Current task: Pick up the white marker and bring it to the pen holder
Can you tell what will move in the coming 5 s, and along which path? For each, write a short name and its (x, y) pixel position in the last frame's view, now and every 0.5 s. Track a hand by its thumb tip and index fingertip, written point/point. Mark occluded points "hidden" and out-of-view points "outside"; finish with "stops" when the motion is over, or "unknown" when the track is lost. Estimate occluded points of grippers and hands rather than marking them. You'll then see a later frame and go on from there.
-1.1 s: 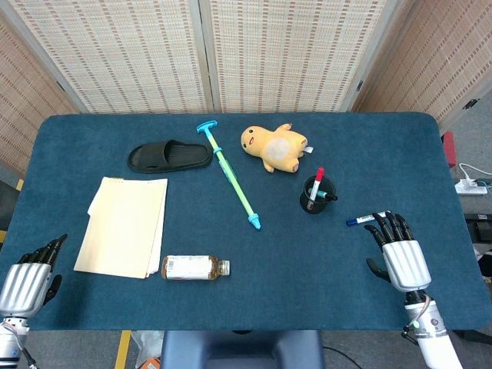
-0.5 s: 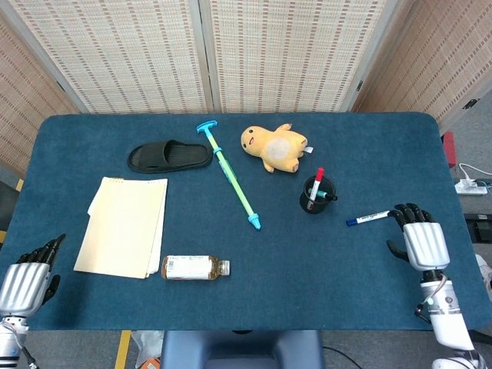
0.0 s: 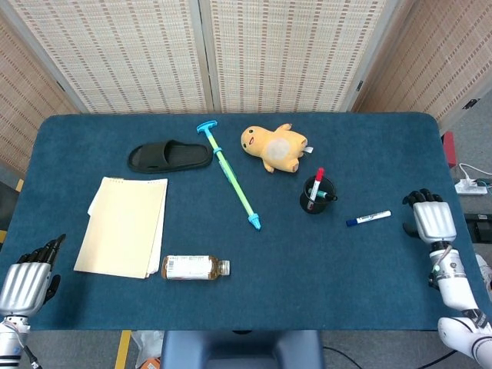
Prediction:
white marker with blue cap: (368, 218) (368, 218) (368, 218) (367, 218) (367, 218) (366, 218) (361, 219) (359, 214) (358, 206) (352, 200) (345, 193)
right robot hand: (404, 224)/(404, 202) (396, 224)/(397, 207) (391, 223)/(392, 210) (387, 221)/(387, 209) (384, 219)/(383, 208) (384, 220)/(383, 210) (379, 220)/(378, 209) (377, 217)/(376, 206) (373, 213)/(374, 202) (365, 209)/(366, 198) (354, 204)/(355, 193)

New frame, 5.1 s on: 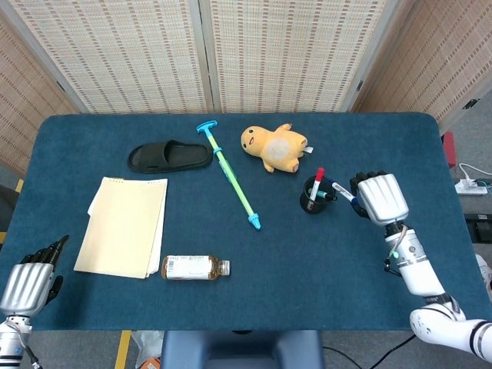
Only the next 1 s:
white marker with blue cap: (344, 192) (333, 190) (333, 190)
right robot hand: (353, 203)/(354, 192) (343, 201)/(344, 190) (344, 201)/(345, 190)

